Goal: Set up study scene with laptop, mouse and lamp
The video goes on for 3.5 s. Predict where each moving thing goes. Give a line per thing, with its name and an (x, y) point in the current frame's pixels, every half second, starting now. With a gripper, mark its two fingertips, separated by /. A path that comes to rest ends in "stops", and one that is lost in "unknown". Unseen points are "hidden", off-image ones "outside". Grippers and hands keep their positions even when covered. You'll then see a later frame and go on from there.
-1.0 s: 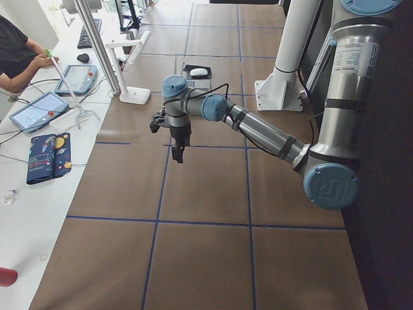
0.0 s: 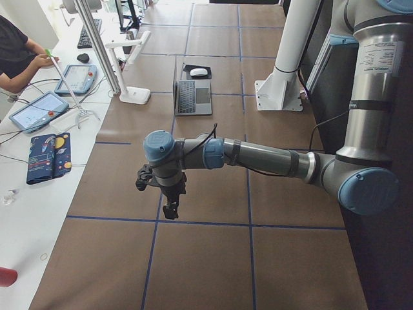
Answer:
robot's left gripper: (176, 216)/(183, 194) (184, 238)/(189, 214) (184, 241)/(188, 217) (182, 238)/(187, 214) stops

